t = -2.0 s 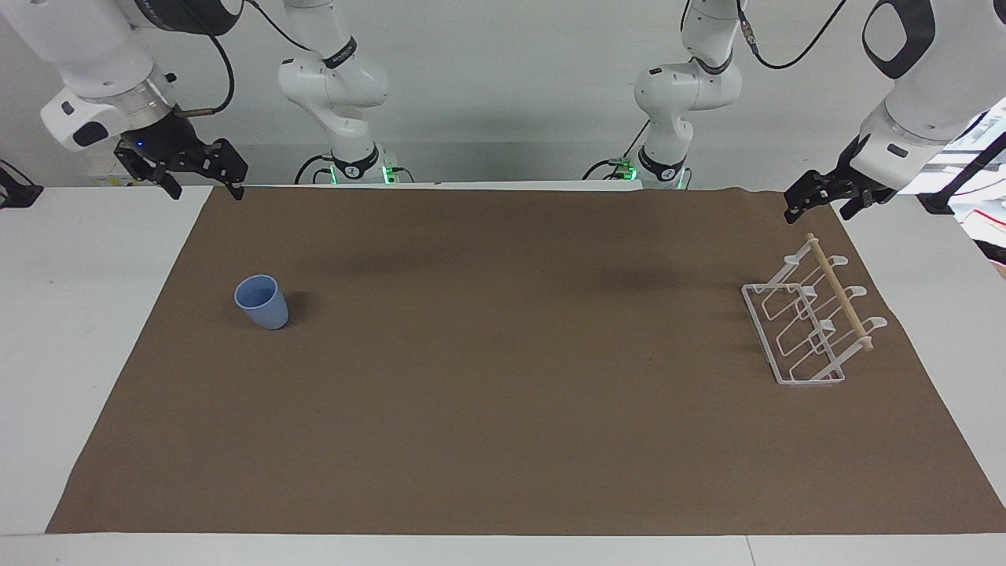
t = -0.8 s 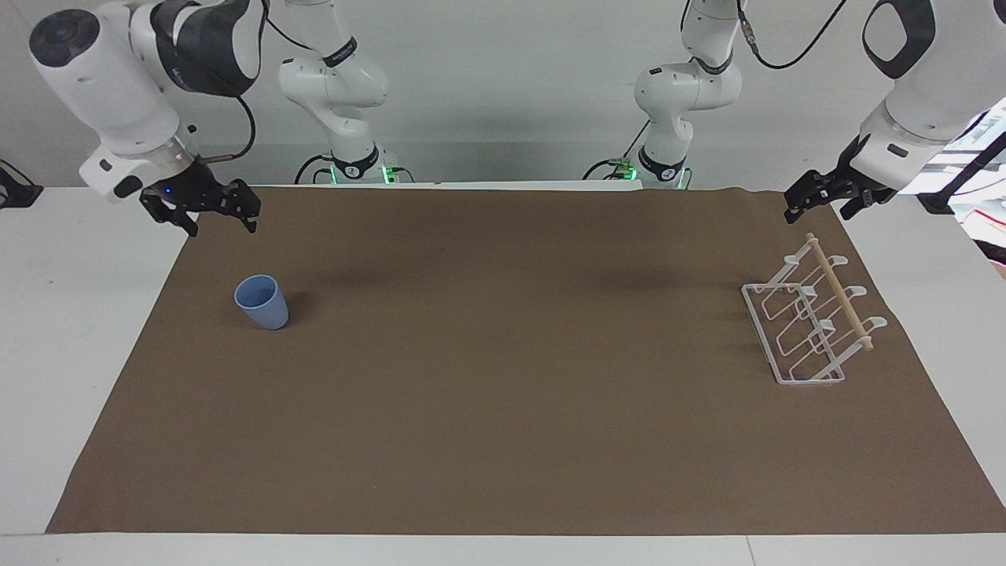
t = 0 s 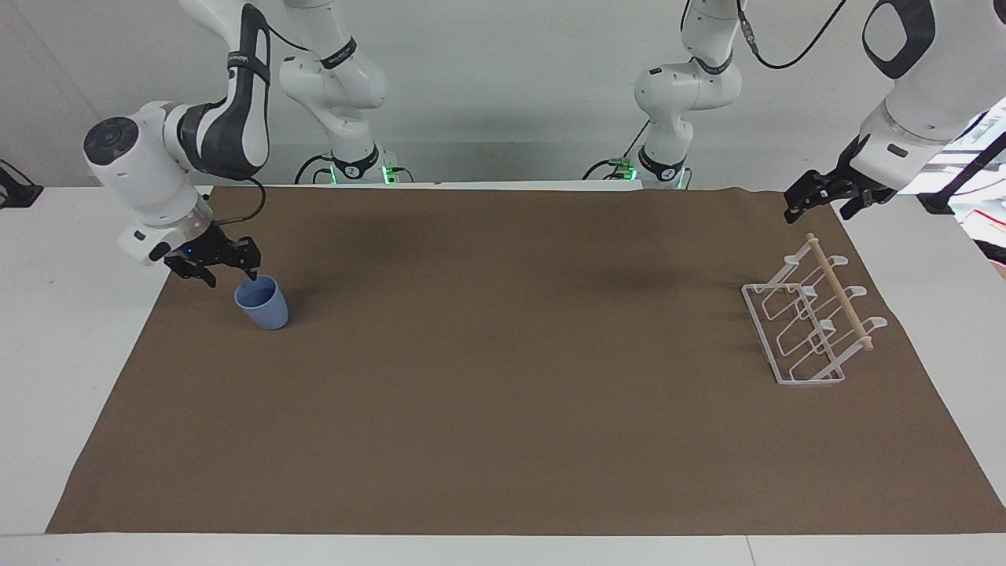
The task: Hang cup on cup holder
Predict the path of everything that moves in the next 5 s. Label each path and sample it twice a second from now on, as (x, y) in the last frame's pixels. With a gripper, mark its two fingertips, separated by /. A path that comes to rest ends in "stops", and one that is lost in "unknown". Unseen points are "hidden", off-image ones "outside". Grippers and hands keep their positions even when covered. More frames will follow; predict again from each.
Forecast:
blue cup: (262, 302) (262, 302) (263, 301) (266, 292) (305, 261) (423, 227) (483, 220) (499, 227) stops
robot's left gripper: (792, 218)/(844, 214) (792, 218)/(844, 214) (792, 218)/(844, 214) (789, 230)/(836, 219) (736, 264)/(763, 241) (669, 292)/(674, 259) (580, 287)/(576, 254) (548, 284)/(544, 251) (544, 279)/(546, 245) (522, 263)/(529, 231) (499, 251)/(511, 221)
robot's right gripper: (215, 284)/(253, 277) (222, 293)/(251, 289) (235, 298)/(253, 295) (243, 293)/(246, 292) (300, 260)/(302, 259) (410, 233)/(411, 231) (471, 226)/(471, 225) (485, 232)/(486, 231) stops

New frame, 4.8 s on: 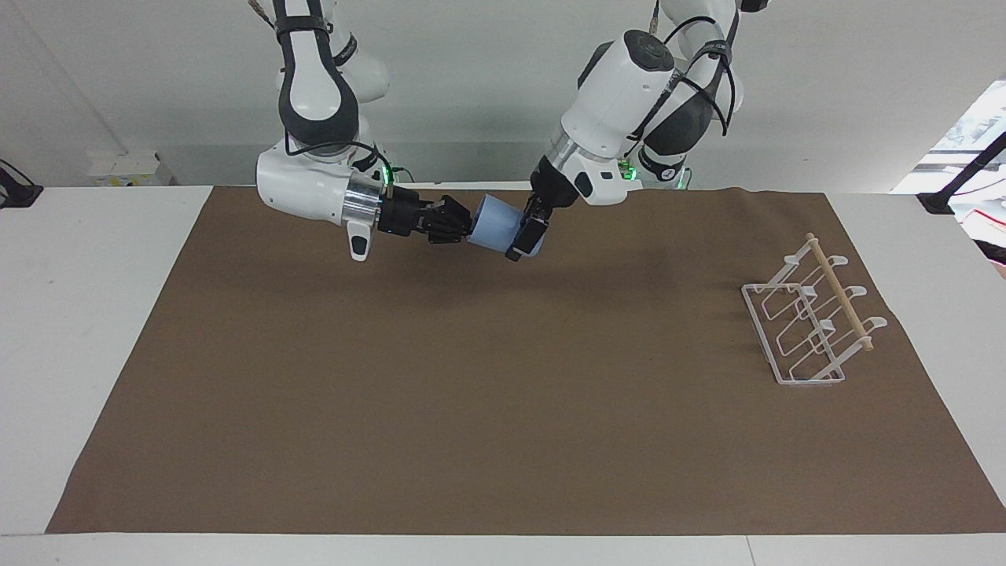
blue cup: (505, 226) (507, 225) (516, 228) (577, 239) (703, 249) (809, 271) (837, 291) (837, 304) (833, 317) (817, 333) (807, 341)
robot's left gripper: (512, 258)/(522, 226) (497, 250)/(506, 225) (503, 252)/(514, 229) (579, 271)/(591, 243) (713, 269)/(717, 233) (825, 297)/(818, 257) (851, 320)/(841, 281) (859, 325)/(848, 287) (847, 340)/(838, 302) (846, 351)/(836, 306) (875, 337)/(855, 292)
robot's right gripper: (491, 234)/(491, 233) (491, 231)/(491, 230) (489, 236)/(493, 230) (444, 265)/(468, 242) (330, 295)/(372, 280) (240, 256)/(292, 247) (180, 189)/(240, 187) (197, 186)/(257, 186) stops

